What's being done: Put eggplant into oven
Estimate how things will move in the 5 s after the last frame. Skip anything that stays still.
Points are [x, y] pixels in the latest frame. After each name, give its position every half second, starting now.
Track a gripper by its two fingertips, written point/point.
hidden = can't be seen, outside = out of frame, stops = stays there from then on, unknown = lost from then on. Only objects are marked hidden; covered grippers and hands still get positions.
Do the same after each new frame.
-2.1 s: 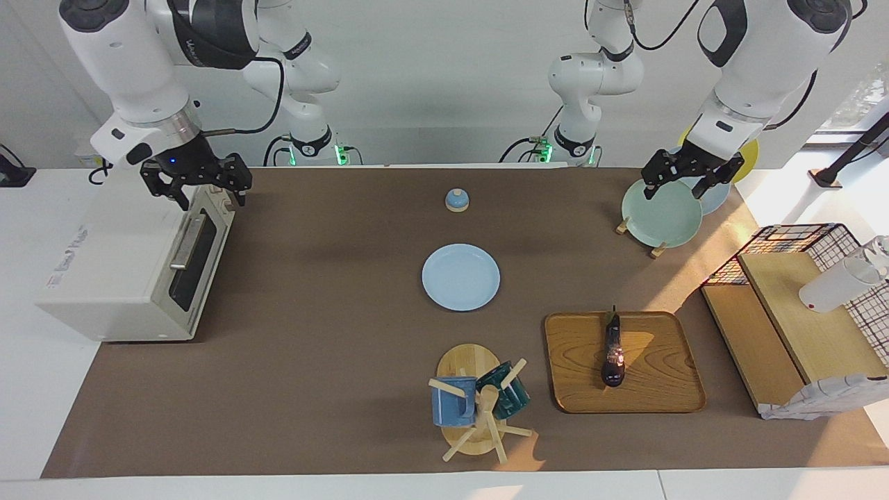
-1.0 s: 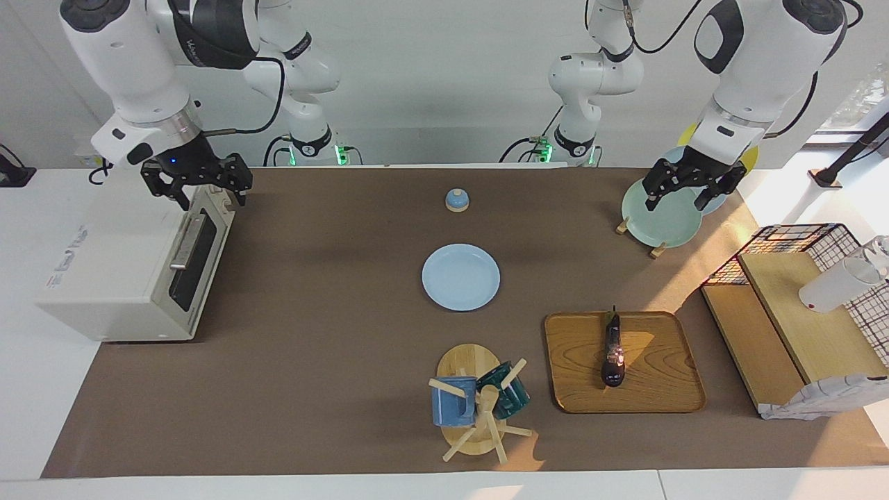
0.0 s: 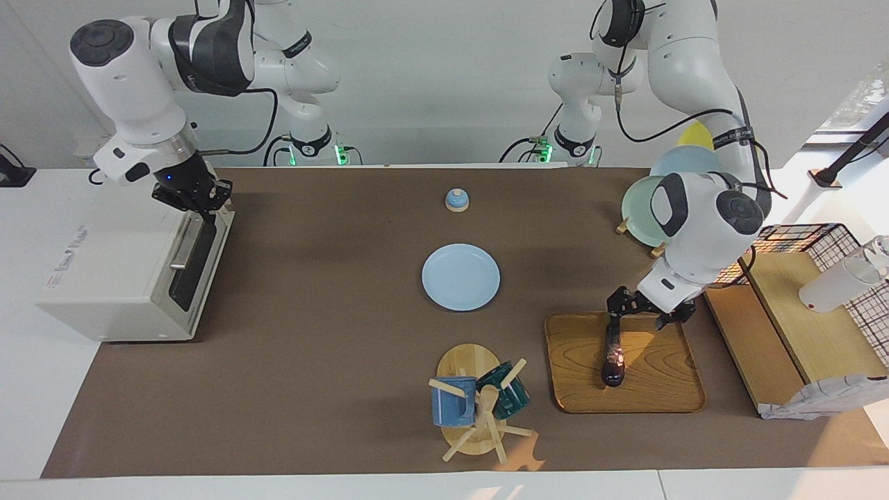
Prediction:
dark purple eggplant: [613, 353] [613, 353] [613, 353] [616, 355] [619, 347] [565, 283] [495, 266] [465, 268] stops
oven door with glass window: [199, 261] [199, 261] [199, 261] [200, 264] [220, 276] [234, 281] stops
robot's left gripper: [614, 325]/[654, 331] [598, 342]/[637, 349] [605, 346]/[635, 352] [609, 349]/[629, 353] [617, 332]/[631, 335] [557, 275]/[571, 276] [478, 259]/[490, 259] [457, 266]/[469, 266] [451, 269]/[472, 268] [520, 255]/[559, 254] [604, 250]/[646, 249]
robot's right gripper: [207, 222]/[207, 222] [193, 235]/[193, 235] [193, 236]/[194, 236] [202, 237]/[203, 237] [263, 260]/[263, 260] [276, 269]/[276, 269] [284, 268]/[285, 268] [299, 267]/[305, 266] [275, 241]/[313, 240] [268, 219]/[311, 217] [331, 201]/[374, 197]

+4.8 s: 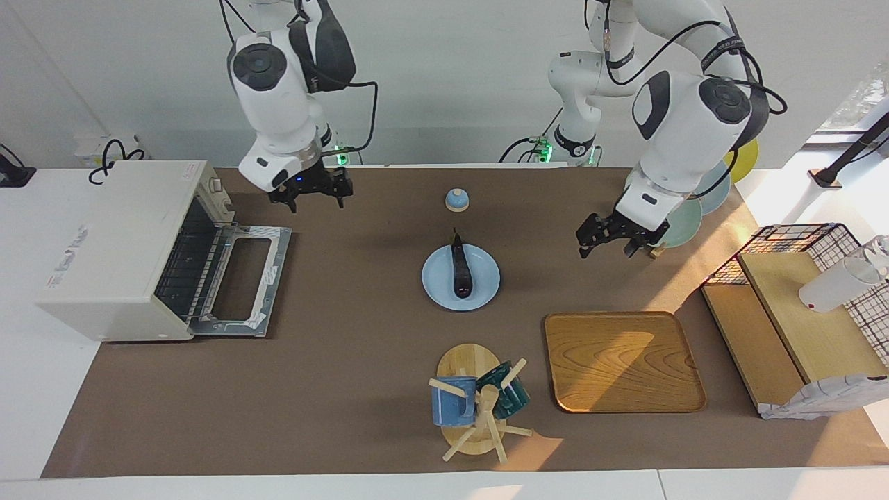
dark purple eggplant: [461, 269] [461, 269] [461, 269] [461, 269] [449, 268] [410, 269] [351, 263] [236, 246] [184, 263] [195, 261] [206, 259]
light blue plate: [461, 276] [461, 276] [461, 276] [461, 276] [449, 275] [407, 276] [349, 268] [235, 246] [191, 264] stops
robot's left gripper: [585, 256]/[626, 254] [637, 231]/[681, 232] [638, 214]/[682, 214] [657, 207]/[703, 206] stops
robot's right gripper: [292, 210]/[336, 206] [426, 202]/[467, 198] [498, 258]/[536, 256] [487, 276]/[512, 275] [483, 275]/[487, 275] [452, 272]/[453, 272] [359, 258]/[360, 258] [272, 241]/[274, 241] [233, 256]/[234, 256] [226, 255]/[244, 254] [265, 257]/[269, 257]

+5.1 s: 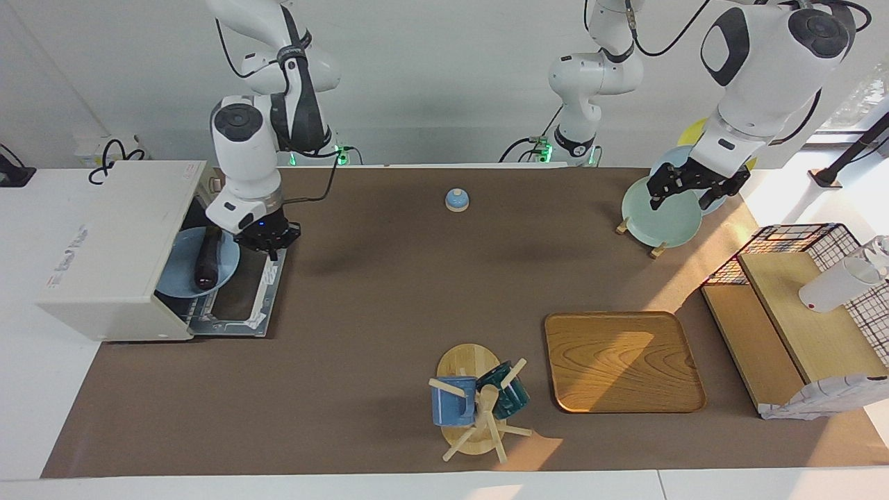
dark purple eggplant: [208, 258] [208, 258] [208, 258] [206, 257] [192, 252] [180, 255] hidden hidden hidden hidden hidden
light blue plate: [196, 262] [196, 262] [196, 262] [194, 262] [182, 259] [168, 260] stops
oven door with glass window: [240, 281] [240, 281] [240, 281] [238, 280] [223, 276] [202, 268] [199, 261] stops
robot's right gripper: [282, 261]/[282, 261] [295, 279]/[295, 279] [285, 281]/[285, 281] [281, 279]/[282, 279] [257, 258]/[258, 258] [207, 239]/[208, 239] [201, 219]/[206, 218] [202, 212]/[244, 204] [200, 207]/[250, 201] stops

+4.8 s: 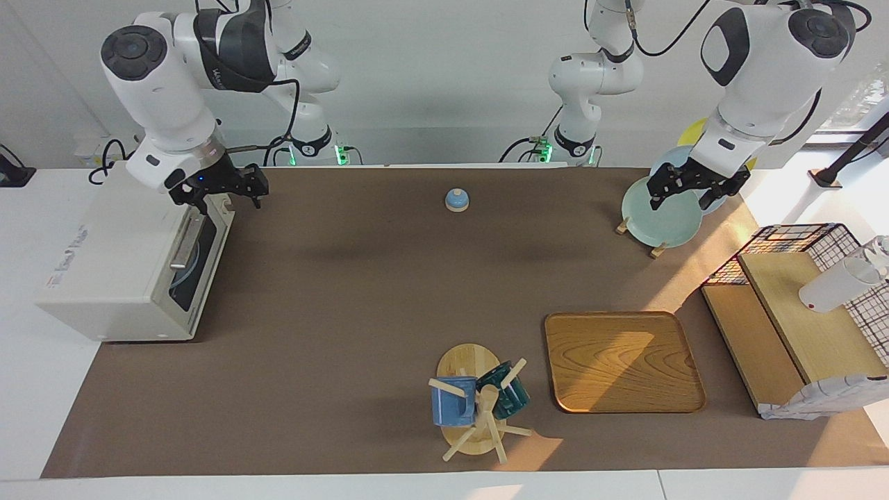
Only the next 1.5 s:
robot's right gripper: [206, 210]/[255, 204] [202, 208]/[252, 203] [199, 205]/[250, 201] [183, 202]/[233, 201]

